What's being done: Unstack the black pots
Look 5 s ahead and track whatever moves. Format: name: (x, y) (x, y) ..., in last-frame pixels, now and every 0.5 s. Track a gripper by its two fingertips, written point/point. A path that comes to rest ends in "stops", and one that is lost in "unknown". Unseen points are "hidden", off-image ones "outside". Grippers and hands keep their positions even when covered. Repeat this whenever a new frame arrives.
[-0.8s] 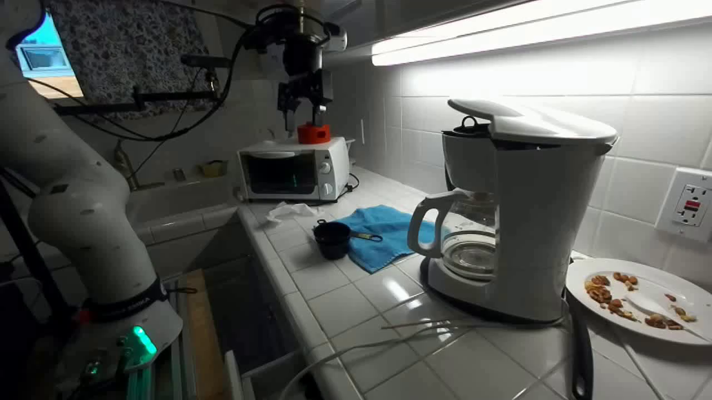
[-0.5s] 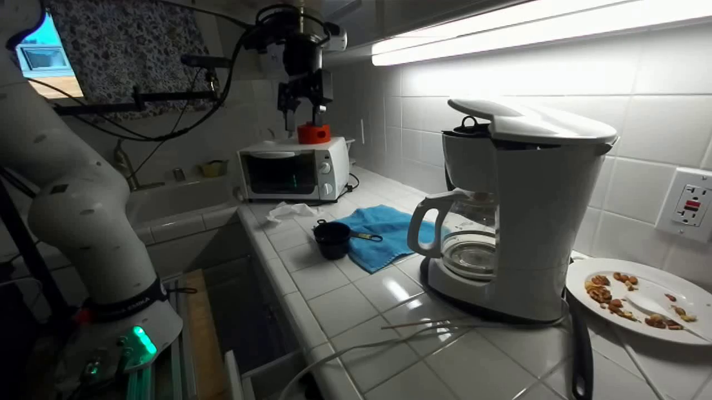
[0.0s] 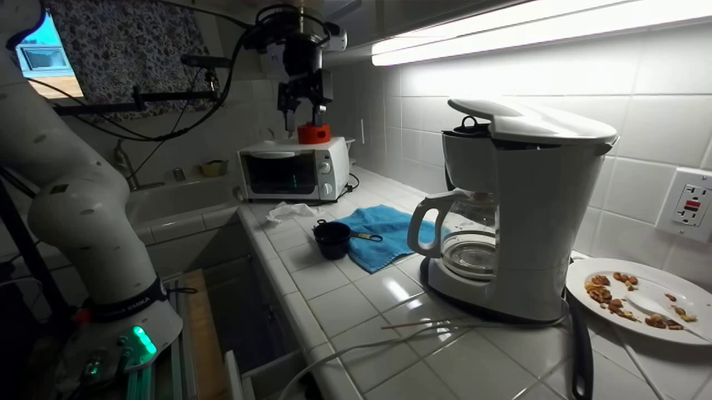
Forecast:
gripper: (317, 126)/(292, 131) (317, 126)/(292, 131) (324, 123)/(301, 130) (339, 150)/(322, 154) (348, 164)/(331, 165) (348, 171)/(334, 170) (353, 211)/(348, 196) (352, 231)/(358, 213) (358, 241)/(366, 224) (358, 245)/(364, 233) (361, 242)/(363, 237)

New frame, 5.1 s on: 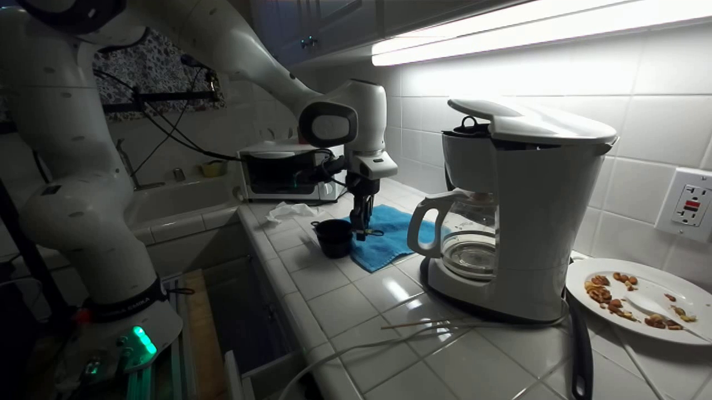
black pot with yellow-marked handle: (339, 231) (343, 218) (350, 210) (362, 210) (368, 222) (374, 233) stops
gripper: (361, 240)/(363, 236) (362, 228)/(364, 224) (373, 212)/(376, 208) (385, 216)/(387, 212) (392, 229)/(394, 225) (392, 230)/(398, 218) (379, 212)/(391, 197) (368, 204)/(380, 191) (352, 192)/(355, 179) (343, 187)/(340, 177) (350, 183)/(344, 172)

